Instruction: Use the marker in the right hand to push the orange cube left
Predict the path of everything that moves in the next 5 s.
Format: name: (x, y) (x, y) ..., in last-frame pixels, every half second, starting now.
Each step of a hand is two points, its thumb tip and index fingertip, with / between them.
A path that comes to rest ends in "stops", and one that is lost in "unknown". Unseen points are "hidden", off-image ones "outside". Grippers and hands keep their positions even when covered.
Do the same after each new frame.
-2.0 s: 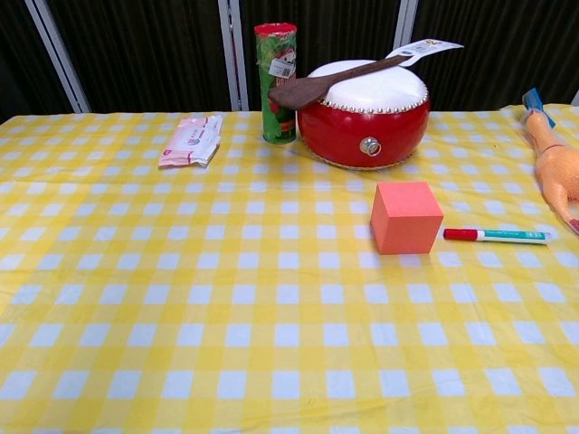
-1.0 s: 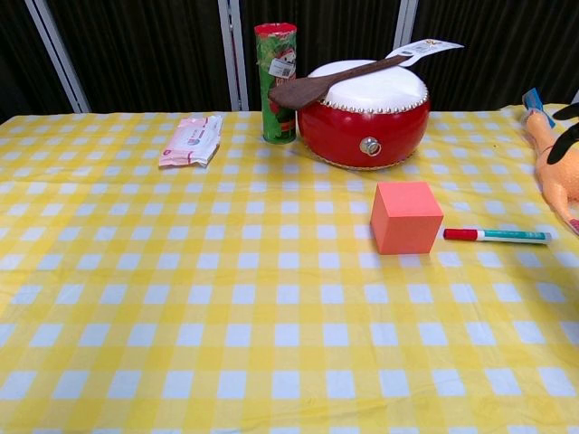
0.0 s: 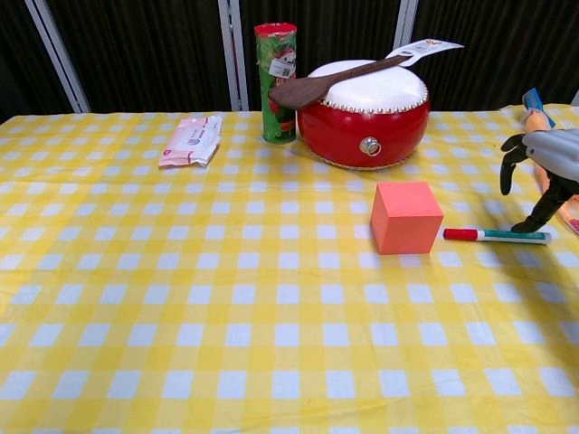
orange cube: (406, 218) (406, 218) (406, 218) (406, 218) (406, 218) (406, 218) (406, 218) (406, 218) (399, 219) (363, 223) (342, 230)
marker with red cap: (497, 236) (497, 236) (496, 235) (494, 232) (495, 233) (500, 216) (509, 185) (503, 203) (477, 214) (441, 220) (435, 228)
right robot hand: (512, 230)/(505, 193) (512, 231)/(506, 198) (505, 239)/(501, 212) (500, 235)/(497, 217) (497, 242)/(498, 227) (501, 225)/(507, 211) (511, 194)/(515, 179) (504, 212)/(508, 197) (477, 223)/(479, 208) (441, 229)/(444, 214) (438, 237)/(441, 222)

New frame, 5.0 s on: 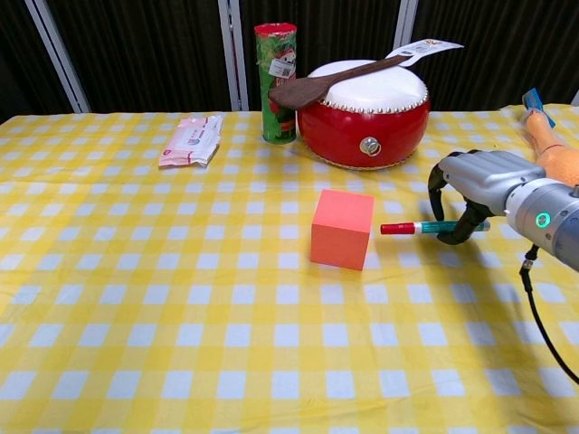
orange cube: (342, 230) (342, 230) (336, 230) (293, 231) (276, 232) (276, 232) (253, 229) (234, 225) stops
marker with red cap: (435, 228) (450, 234) (420, 230) (375, 237) (380, 243) (381, 244) (329, 239) (292, 241) (283, 246) (364, 218) (452, 209)
right robot hand: (438, 237)/(441, 222) (452, 244)/(456, 229) (422, 240)/(426, 224) (379, 247)/(383, 231) (384, 253)/(387, 238) (385, 255)/(389, 239) (333, 249)/(337, 233) (298, 253)/(302, 236) (290, 256)/(294, 239) (368, 229)/(372, 212) (455, 218)/(458, 202)

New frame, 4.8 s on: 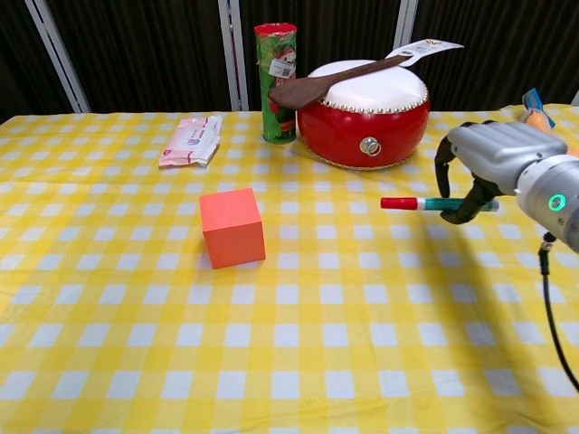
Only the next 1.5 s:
marker with red cap: (439, 204) (472, 215) (458, 227) (458, 227)
right robot hand: (441, 214)/(446, 198) (476, 224)/(477, 209) (498, 208)/(479, 172) outside

